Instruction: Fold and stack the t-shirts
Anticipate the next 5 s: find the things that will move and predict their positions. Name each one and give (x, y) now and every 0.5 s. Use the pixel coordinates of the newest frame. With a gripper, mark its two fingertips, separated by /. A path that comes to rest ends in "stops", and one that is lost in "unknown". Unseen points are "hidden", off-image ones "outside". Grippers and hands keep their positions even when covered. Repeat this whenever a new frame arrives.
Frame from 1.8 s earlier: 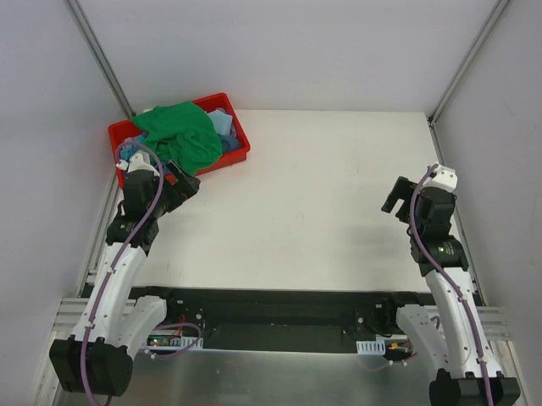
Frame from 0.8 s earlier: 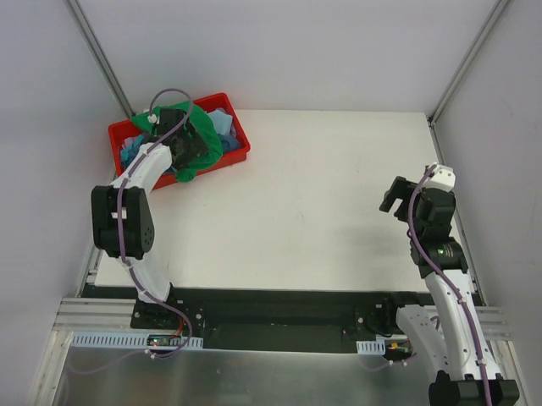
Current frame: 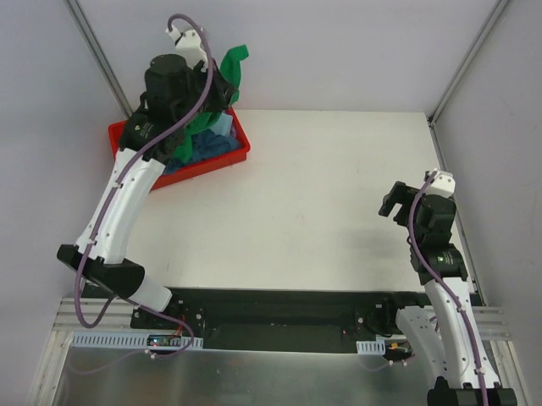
green t-shirt: (206, 109) (299, 162) (310, 212) (308, 222) (307, 222) (308, 212) (309, 174) (330, 184) (323, 200) (315, 203) (311, 205)
robot's left gripper: (233, 87)/(234, 87) (298, 61)/(299, 62) (267, 161)/(269, 161) (247, 190)/(248, 190) (246, 189)/(247, 189) (236, 178)/(237, 178) (198, 123)/(199, 123) (197, 106)/(199, 107) (270, 101)/(288, 100) (262, 135)/(290, 135) (243, 168)/(272, 168)
robot's right gripper: (387, 197)/(417, 205) (389, 198)/(420, 208) (382, 206)/(412, 215) (356, 216)/(382, 224) (350, 231)/(369, 237) (372, 201)/(372, 201) (449, 140)/(449, 140) (522, 136)/(522, 136) (454, 133)/(455, 133) (402, 153)/(430, 162) (359, 205)/(385, 216)

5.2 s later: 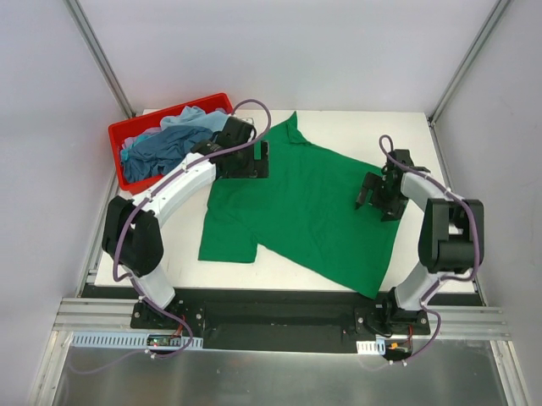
green t-shirt: (311, 205) (319, 201) (338, 200) (338, 200) (339, 198) stops
robot's left gripper: (238, 175)/(267, 175) (240, 175)/(269, 175) (255, 170)/(283, 170) (270, 179)/(295, 176) (263, 181)/(288, 176) (261, 170)/(285, 163) (255, 193)/(284, 191) (254, 262)/(276, 264) (262, 262)/(263, 262) stops
robot's right gripper: (358, 208)/(383, 219) (381, 190)/(403, 203) (395, 187)/(419, 199) (386, 190)/(410, 202) (379, 180)/(401, 191) (377, 166)/(399, 175) (399, 186)/(428, 199) (410, 220)/(433, 241) (411, 221)/(433, 243) (421, 241)/(438, 267) (418, 255)/(426, 270)

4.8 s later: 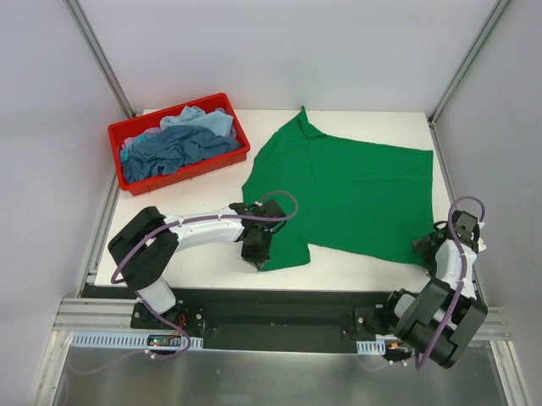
green t-shirt: (339, 196) (340, 195) (345, 191) (345, 182) (344, 177) (344, 177) (344, 177) (343, 178) (339, 187) (328, 207) (327, 209)
robot's left gripper: (261, 267)/(261, 267) (270, 256)/(270, 256) (284, 213)/(285, 213) (288, 174)/(288, 174) (283, 154)/(284, 155) (280, 148)/(281, 148) (271, 138)/(296, 141) (274, 166)/(298, 168) (264, 192)/(289, 192) (251, 228)/(279, 232) (246, 228)/(273, 228)
robot's right gripper: (417, 253)/(429, 272) (424, 258)/(424, 259) (420, 250)/(420, 250) (425, 230)/(425, 230) (426, 211)/(426, 211) (424, 210)/(424, 210) (419, 186)/(439, 207) (386, 198)/(408, 214) (382, 209)/(404, 225) (369, 227)/(395, 239) (289, 203)/(312, 199)

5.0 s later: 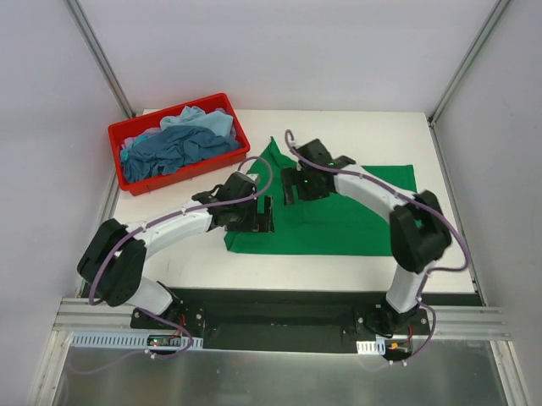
green t-shirt: (327, 209) (327, 209) (327, 209) (327, 209) (303, 225) (302, 226) (311, 226) (322, 229) stops
robot's left gripper: (246, 228)/(273, 229) (247, 232)/(273, 231) (247, 233)/(272, 231) (243, 237)/(269, 234) (220, 255)/(248, 252) (243, 202)/(272, 199) (248, 171)/(277, 168) (251, 164)/(275, 163) (253, 162)/(266, 161) (257, 159)/(258, 159) (259, 161)/(259, 161)
robot's right gripper: (287, 203)/(309, 199) (289, 210)/(305, 204) (297, 204)/(299, 204) (300, 204)/(308, 203) (325, 196)/(353, 200) (337, 217)/(362, 225) (356, 227)/(378, 243) (370, 231)/(392, 248) (382, 199)/(405, 215) (386, 174)/(408, 191) (393, 164)/(410, 173)

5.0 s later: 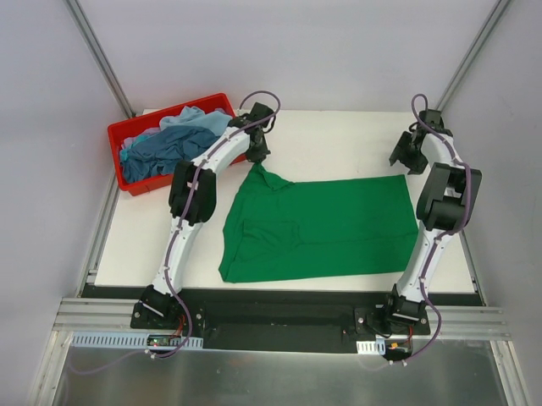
green t-shirt: (322, 229) (322, 229) (323, 230) (325, 235) (328, 242) (324, 245) stops
robot's left gripper: (259, 161)/(259, 161) (261, 161)/(262, 161) (259, 174)/(260, 174) (251, 201)/(252, 201) (248, 224)/(249, 224) (235, 254)/(246, 253) (241, 231)/(271, 229) (250, 233)/(277, 229) (251, 238)/(276, 232) (250, 237)/(275, 231) (249, 235)/(273, 227)
robot's right gripper: (394, 165)/(409, 173) (401, 178)/(403, 179) (404, 182)/(404, 182) (413, 185)/(413, 185) (415, 190)/(415, 190) (415, 209)/(427, 214) (368, 200)/(393, 210) (290, 248)/(304, 248) (270, 253)/(277, 250) (270, 253)/(276, 250) (262, 246)/(270, 243)

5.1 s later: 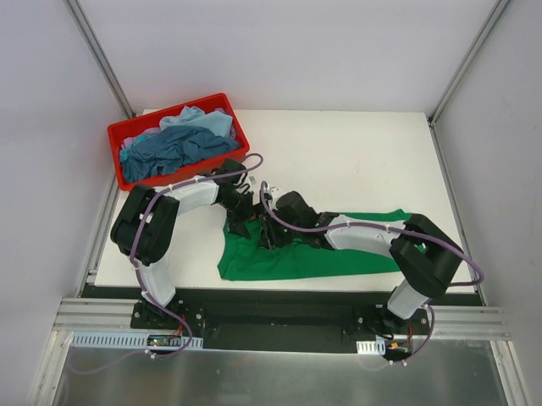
robot's right gripper: (259, 244)/(266, 240) (259, 245)/(269, 239) (273, 254)/(282, 245) (267, 256)/(274, 249) (268, 255)/(274, 248) (273, 255)/(276, 251) (274, 256)/(278, 251) (261, 247)/(269, 240) (264, 256)/(272, 248) (273, 248)/(273, 248) (277, 248)/(277, 248)

